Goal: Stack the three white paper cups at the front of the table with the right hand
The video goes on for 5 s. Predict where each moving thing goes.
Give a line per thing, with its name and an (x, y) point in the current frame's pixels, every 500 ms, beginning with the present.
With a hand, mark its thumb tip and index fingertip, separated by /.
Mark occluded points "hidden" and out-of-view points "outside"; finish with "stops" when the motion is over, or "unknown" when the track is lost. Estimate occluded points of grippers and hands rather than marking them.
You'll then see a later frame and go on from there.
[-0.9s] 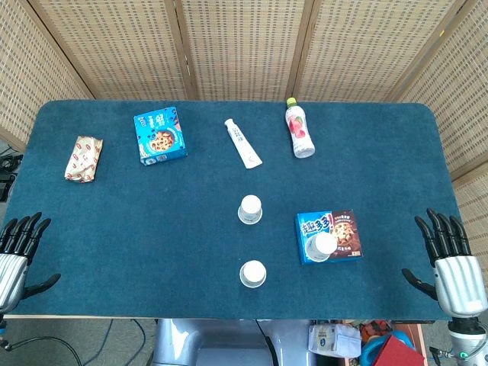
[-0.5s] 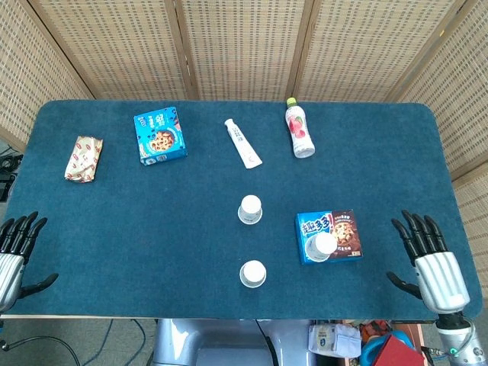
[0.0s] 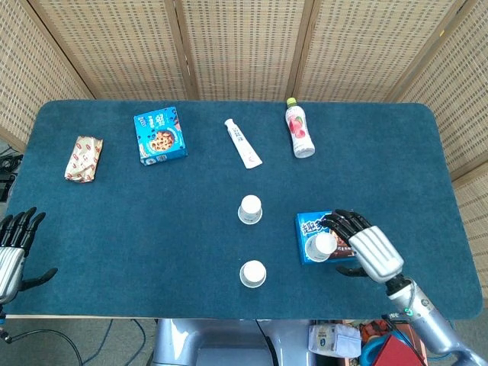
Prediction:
white paper cup: (321, 247) (321, 247) (319, 245) (302, 255) (271, 273) (259, 271) (252, 271) stops
left robot hand: (56, 270)/(44, 213) (56, 267)/(45, 210) (58, 267)/(47, 211) (59, 268)/(48, 211) (58, 267)/(47, 210) (57, 266)/(45, 210) (56, 266)/(44, 210) (56, 266)/(43, 210) (55, 265)/(43, 209) (55, 262)/(42, 205) (54, 259)/(41, 203)
right robot hand: (337, 268)/(320, 222) (325, 260)/(310, 221) (322, 255)/(315, 230) (307, 267)/(297, 242) (278, 284)/(262, 259) (265, 281)/(249, 258) (259, 280)/(242, 258) (261, 284)/(236, 253) (262, 265)/(230, 219) (265, 233)/(246, 183) (261, 224)/(247, 186)

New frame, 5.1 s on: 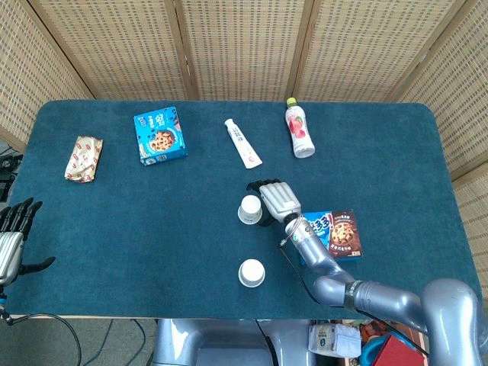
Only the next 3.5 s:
white paper cup: (250, 210) (249, 210) (243, 216) (246, 243) (253, 266) (255, 273) stops
right robot hand: (260, 223)/(247, 188) (255, 218)/(250, 194) (250, 223)/(244, 199) (257, 251)/(244, 226) (266, 275)/(249, 250) (269, 282)/(252, 258) (267, 280)/(249, 257) (271, 284)/(239, 248)

